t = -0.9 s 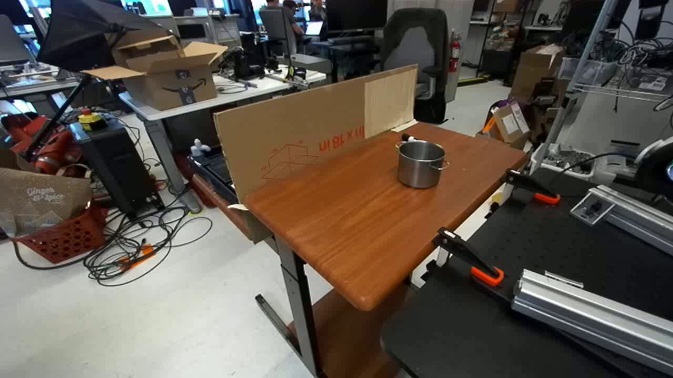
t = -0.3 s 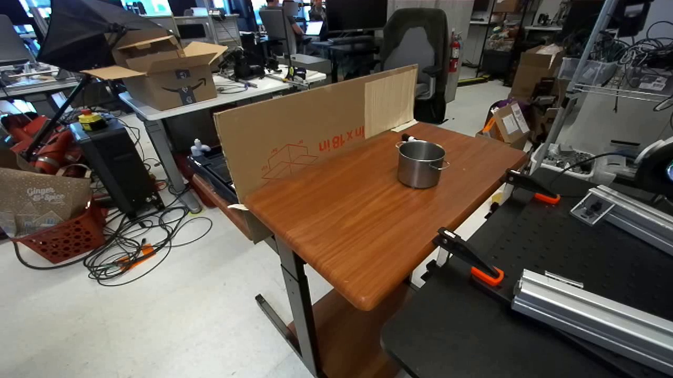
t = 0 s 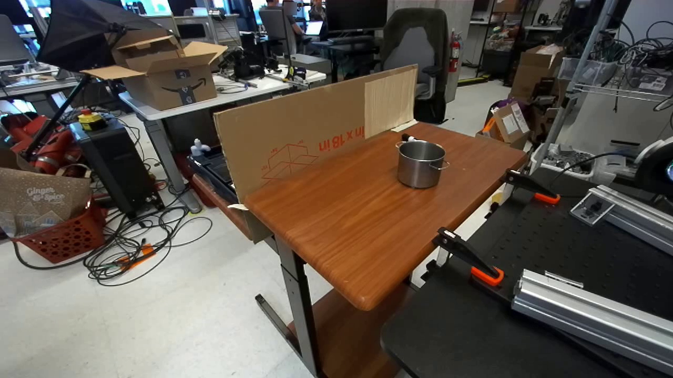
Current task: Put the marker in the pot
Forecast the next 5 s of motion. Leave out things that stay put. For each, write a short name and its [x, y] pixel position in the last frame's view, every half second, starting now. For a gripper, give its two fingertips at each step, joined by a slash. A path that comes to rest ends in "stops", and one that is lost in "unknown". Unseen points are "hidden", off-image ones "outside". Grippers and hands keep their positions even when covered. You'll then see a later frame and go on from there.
white marker with black cap: [416, 143] [416, 143] [416, 143] [416, 143] [416, 143] [416, 143] [416, 143] [417, 143] [416, 139] [413, 131] [411, 126]
gripper: [590, 24]/[579, 26] [520, 27]/[500, 26] [481, 54]/[455, 54] [455, 81]/[427, 84] [435, 109]/[407, 114] [428, 128]/[401, 135] [423, 135]/[402, 142] [414, 138]/[408, 140] [413, 136]/[407, 137] [402, 118]/[397, 120] [396, 101]/[390, 102]

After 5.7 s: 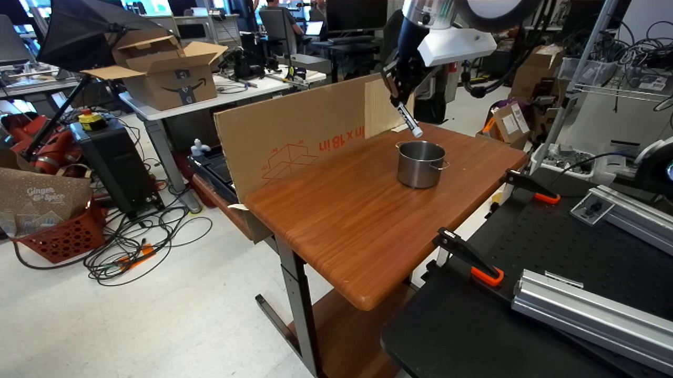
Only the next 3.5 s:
white marker with black cap: [408, 119] [403, 124] [409, 137] [415, 147] stops
gripper: [401, 103]/[395, 104] [395, 106]/[389, 109] [403, 122]/[396, 124] [406, 131]/[400, 134] [414, 128]/[392, 138] [417, 120]/[386, 134] [422, 95]/[389, 108] [432, 87]/[399, 102]

